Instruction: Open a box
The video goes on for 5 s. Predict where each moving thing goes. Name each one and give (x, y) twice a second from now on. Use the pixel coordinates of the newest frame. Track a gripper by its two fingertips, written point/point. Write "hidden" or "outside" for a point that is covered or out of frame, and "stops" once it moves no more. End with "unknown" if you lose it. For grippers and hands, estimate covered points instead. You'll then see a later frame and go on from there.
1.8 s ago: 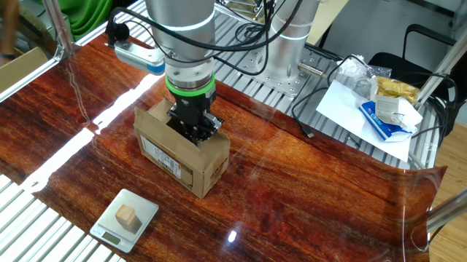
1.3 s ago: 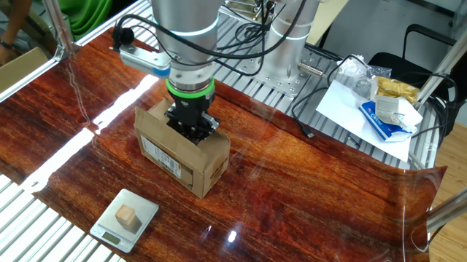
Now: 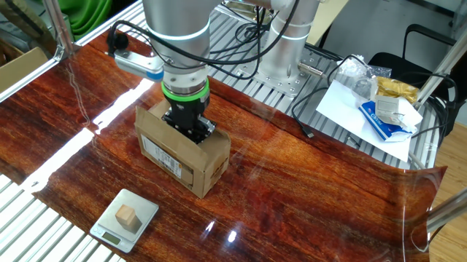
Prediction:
brown cardboard box: (182, 150) (182, 150) (182, 150) (182, 150) (182, 150) (184, 151) (190, 152) (194, 154) stops
gripper: (193, 145)/(193, 145) (192, 148)/(192, 148) (193, 148)/(193, 148) (194, 148)/(194, 148) (195, 146)/(195, 146) (198, 146)/(198, 146) (203, 146)/(203, 146) (207, 147)/(207, 147) (212, 147)/(212, 147) stops

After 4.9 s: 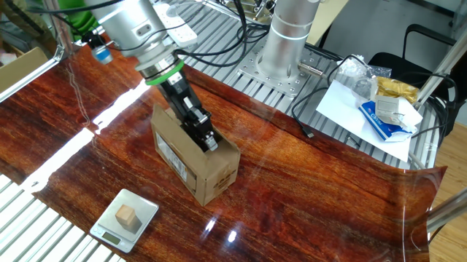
brown cardboard box: (195, 154) (195, 154) (195, 154) (195, 154) (194, 154) (193, 154) (190, 155) (185, 156) (188, 157) (190, 157) (193, 158)
gripper: (215, 147)/(215, 147) (213, 148)/(213, 148) (208, 149)/(208, 149) (200, 150)/(200, 150) (200, 154)/(200, 154) (201, 155)/(201, 155) (202, 155)/(202, 155) (203, 155)/(203, 155) (206, 151)/(206, 151) (209, 152)/(209, 152) (211, 150)/(211, 150)

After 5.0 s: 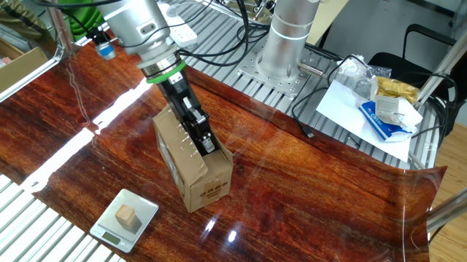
gripper: (211, 150)/(211, 150) (214, 150)/(214, 150) (214, 150)/(214, 150) (212, 150)/(212, 150) (205, 150)/(205, 150) (197, 150)/(197, 150) (196, 149)/(196, 149) (194, 149)/(194, 149) (194, 148)/(194, 148) (194, 145)/(194, 145) (193, 138)/(193, 138)

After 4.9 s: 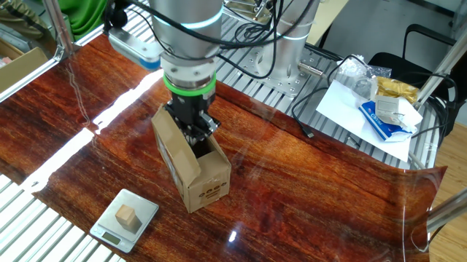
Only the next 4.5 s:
gripper: (193, 142)/(193, 142) (192, 134)/(192, 134) (187, 133)/(187, 133) (176, 132)/(176, 132) (161, 128)/(161, 128) (151, 123)/(151, 123) (142, 118)/(142, 118) (137, 120)/(137, 120) (130, 127)/(130, 127) (134, 133)/(134, 133)

